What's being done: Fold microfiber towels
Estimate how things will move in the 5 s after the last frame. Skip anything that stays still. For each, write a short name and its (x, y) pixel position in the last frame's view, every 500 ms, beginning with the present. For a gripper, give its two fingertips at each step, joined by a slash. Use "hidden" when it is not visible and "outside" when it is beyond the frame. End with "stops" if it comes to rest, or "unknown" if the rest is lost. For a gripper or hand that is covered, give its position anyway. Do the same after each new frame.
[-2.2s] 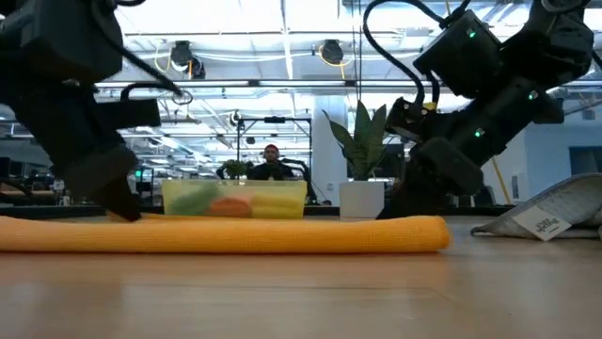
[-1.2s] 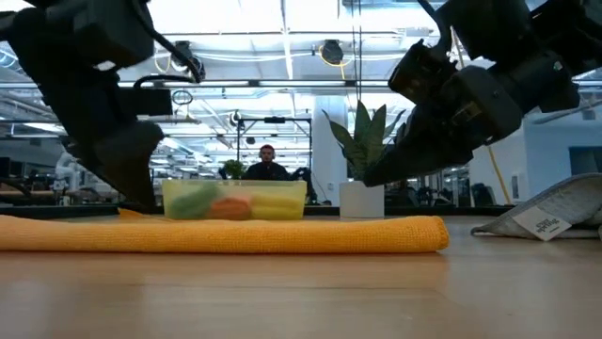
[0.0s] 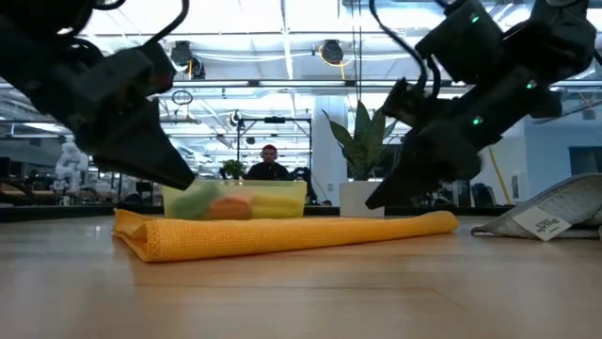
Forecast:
orange microfiber towel: (262, 234) (251, 237) (243, 239) (243, 239) (243, 242) (249, 256) (260, 260) (256, 251) (233, 236) stops
robot's left gripper: (188, 188)/(192, 183) (176, 243)/(180, 242) (161, 174)/(157, 160) (242, 191)/(248, 190) (256, 221)/(262, 223) (228, 230)/(235, 231) (229, 192)/(238, 192) (236, 227)/(243, 229) (243, 207)/(251, 212) (240, 211)/(239, 218) (154, 210)/(152, 221)
robot's right gripper: (370, 206)/(370, 206) (397, 230)/(397, 230) (373, 216)/(373, 216) (358, 200)/(358, 200) (365, 207)/(365, 207) (369, 215)/(369, 215) (359, 204)/(359, 204) (351, 230)/(351, 230) (346, 212)/(346, 212) (352, 187)/(352, 187) (347, 202)/(347, 202)

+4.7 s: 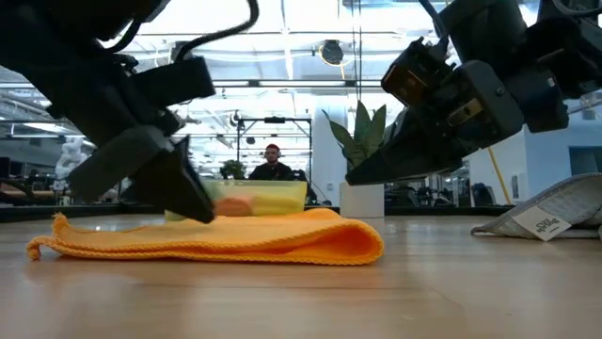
orange microfiber towel: (233, 236) (233, 236) (288, 233) (305, 231) (321, 230) (335, 229) (332, 227) (322, 221) (320, 226) (318, 229) (315, 229)
robot's left gripper: (215, 209)/(215, 219) (111, 230)/(105, 241) (120, 249)/(107, 258) (214, 183)/(203, 187) (275, 188)/(259, 202) (270, 232)/(255, 243) (268, 220)/(267, 221) (244, 187)/(242, 188) (236, 194)/(235, 195) (240, 202)/(223, 211) (229, 220)/(216, 228)
robot's right gripper: (350, 180)/(350, 180) (343, 213)/(343, 213) (354, 232)/(354, 232) (372, 189)/(372, 189) (393, 178)/(393, 178) (393, 173)/(393, 173) stops

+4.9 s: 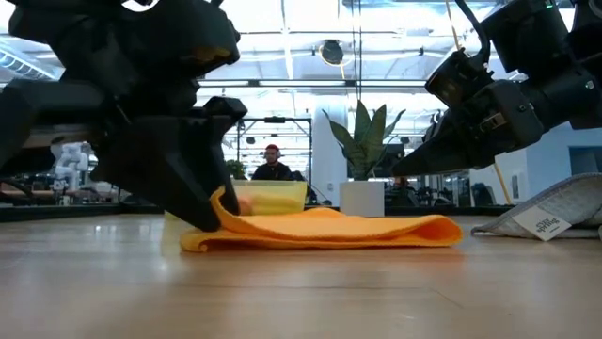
orange microfiber towel: (316, 230) (310, 228) (303, 228) (293, 232) (286, 232) (285, 232) (263, 233) (258, 233) (279, 234) (284, 234) (272, 233)
robot's left gripper: (233, 217)/(213, 229) (224, 195)/(222, 196) (201, 208)/(200, 209) (197, 225)/(160, 243) (208, 150)/(178, 150) (190, 251)/(176, 258) (175, 213)/(161, 218) (141, 245)/(126, 251) (155, 224)/(136, 226) (242, 206)/(243, 210) (205, 226)/(207, 230)
robot's right gripper: (393, 173)/(393, 173) (393, 173)/(393, 173) (394, 174)/(394, 174) (393, 173)/(393, 173) (359, 189)/(359, 189) (352, 222)/(352, 222) (363, 186)/(363, 186) (334, 214)/(334, 214) (345, 198)/(345, 198) (343, 195)/(343, 195) (349, 206)/(349, 206)

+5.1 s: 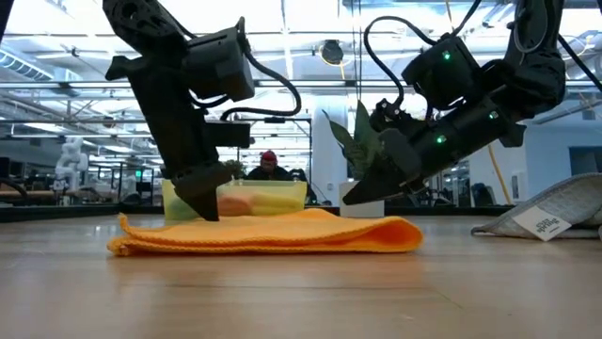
orange microfiber towel: (269, 233) (266, 233) (265, 233) (265, 233) (265, 233) (265, 233) (269, 233) (256, 208) (243, 183) (239, 167) (250, 167)
robot's left gripper: (204, 225)/(206, 230) (199, 222)/(201, 227) (200, 213)/(201, 218) (203, 156)/(200, 160) (181, 211)/(153, 230) (173, 228)/(111, 265) (142, 249)/(133, 254) (141, 250)/(137, 252) (78, 93)/(73, 90) (132, 127)/(131, 127) (152, 128)/(151, 127)
robot's right gripper: (347, 204)/(347, 204) (339, 215)/(339, 215) (382, 239)/(382, 239) (389, 143)/(389, 143) (408, 148)/(407, 148) (413, 159)/(413, 159) (431, 242)/(396, 225) (404, 248)/(390, 239) (481, 117)/(480, 117) (355, 100)/(355, 100) (378, 99)/(378, 99)

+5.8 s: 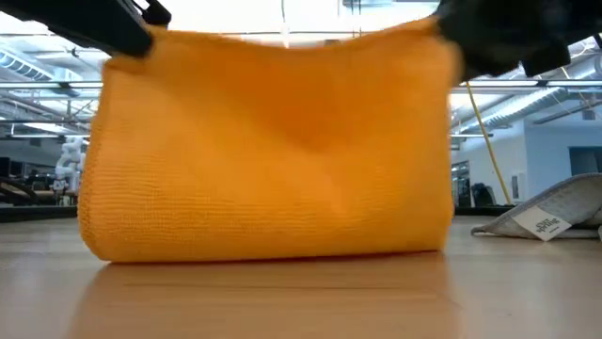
orange microfiber towel: (267, 166) (295, 154) (357, 260) (348, 260) (308, 263) (299, 262) (299, 262) (299, 262) (314, 237) (312, 218) (310, 218)
robot's left gripper: (148, 51)/(147, 51) (124, 26)/(118, 22) (120, 69)/(119, 68) (238, 210)/(238, 210) (232, 212)/(232, 213) (222, 204)/(221, 205) (133, 140)/(72, 144) (139, 265)/outside (194, 195)/(189, 197) (240, 144)/(239, 144) (241, 157)/(238, 158)
robot's right gripper: (430, 24)/(428, 25) (549, 6)/(546, 7) outside/(559, 88) (471, 177)/(451, 183) (424, 246)/(422, 246) (411, 194)/(404, 195) (450, 191)/(419, 195) (453, 196)/(421, 199) (495, 183)/(450, 181) outside/(590, 222) outside/(574, 241)

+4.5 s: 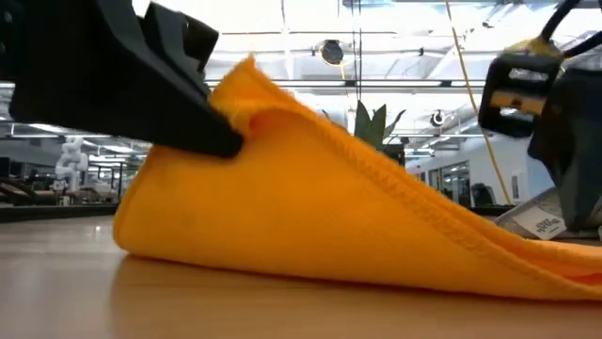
orange microfiber towel: (312, 218) (310, 218) (307, 217) (264, 168) (239, 180) (243, 189) (254, 192) (253, 207) (257, 215) (260, 221) (260, 221)
robot's left gripper: (240, 144)/(239, 144) (241, 157)/(238, 158) (227, 150)/(224, 151) (165, 60)/(163, 60) (160, 125)/(160, 126) (195, 137)/(195, 137) (201, 138)/(202, 138) (188, 185)/(189, 187) (184, 203)/(185, 206) (172, 165)/(179, 164) (299, 159)/(309, 154)
robot's right gripper: outside/(590, 222) outside/(574, 241) (600, 248)/(596, 245) (427, 32)/(427, 32) (334, 115)/(334, 115) (366, 132)/(366, 132) (354, 145)/(354, 145) (350, 179)/(350, 179) (347, 181)/(347, 181) (346, 139)/(348, 139) (396, 157)/(386, 161)

